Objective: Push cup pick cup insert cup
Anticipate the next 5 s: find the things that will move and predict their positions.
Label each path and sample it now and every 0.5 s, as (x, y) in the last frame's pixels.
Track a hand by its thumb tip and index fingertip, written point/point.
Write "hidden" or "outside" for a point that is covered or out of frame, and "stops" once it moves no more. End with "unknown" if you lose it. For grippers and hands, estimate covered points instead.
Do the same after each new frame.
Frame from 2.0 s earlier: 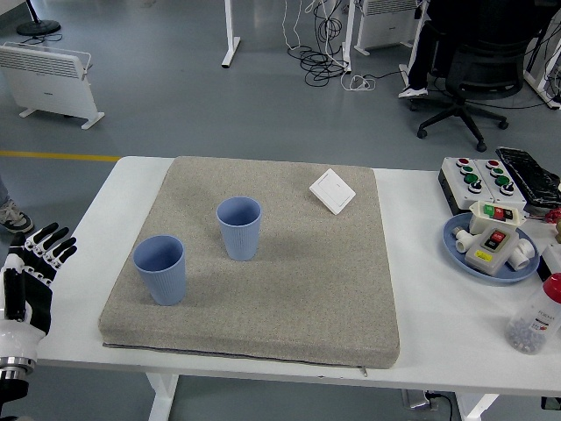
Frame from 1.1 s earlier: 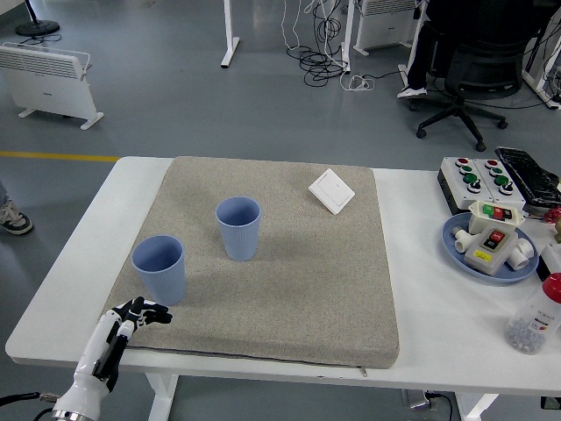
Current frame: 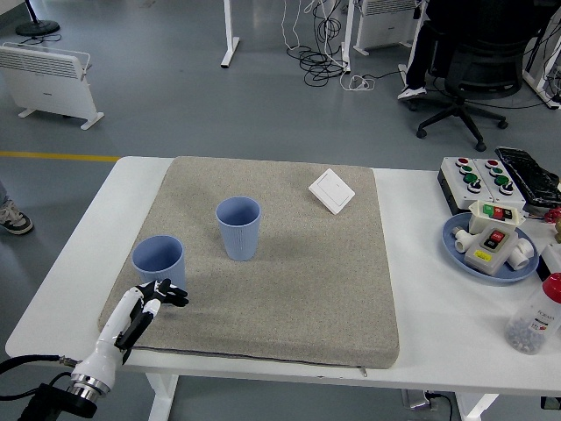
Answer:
blue ribbed cup: (160, 269) (160, 266) (162, 259) (165, 249) (166, 242) (168, 233) (169, 226) (170, 219) (168, 214) stops
black and white robot hand: (167, 281)/(186, 294) (164, 279)/(180, 292) (174, 274)/(187, 287) (185, 266)/(194, 280) (188, 260)/(195, 272) (191, 250)/(198, 263) (194, 240)/(201, 253) (193, 232)/(199, 246) (188, 223)/(195, 237) (184, 223)/(191, 236) (219, 166)/(224, 160)

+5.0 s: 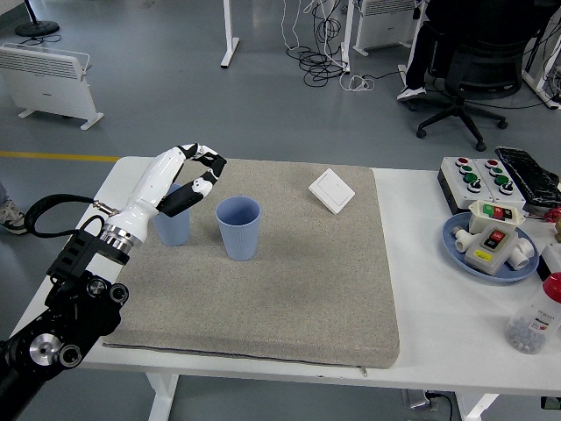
blue ribbed cup: (238, 228) (238, 228) (238, 228) (238, 228) (237, 229) (235, 230) (245, 218) (230, 172) (185, 143) (167, 161) (161, 173)
black and white robot hand: (219, 166)/(224, 160) (257, 217)/(253, 168) (246, 241)/(245, 190) (255, 247)/(254, 196) (249, 240)/(253, 200) (248, 240)/(253, 202) (257, 228)/(264, 190) (244, 183)/(249, 142) (201, 151)/(202, 111) (183, 167)/(182, 130) (177, 179)/(177, 143)

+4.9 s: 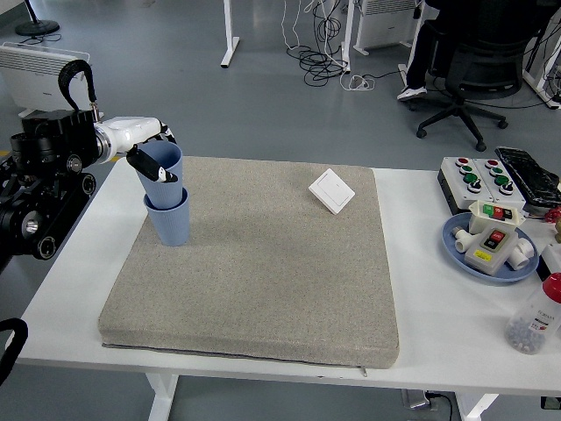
blue ribbed cup: (160, 174) (166, 173) (167, 206) stops
black and white robot hand: (176, 179)/(175, 143) (181, 179)/(181, 143) (182, 190)/(178, 150) (214, 144)/(200, 95) (183, 113)/(190, 108) (66, 193)/(99, 189) (59, 217)/(92, 211) (54, 227)/(85, 220) (59, 227)/(88, 220) (60, 229)/(89, 223) (57, 232)/(87, 225)

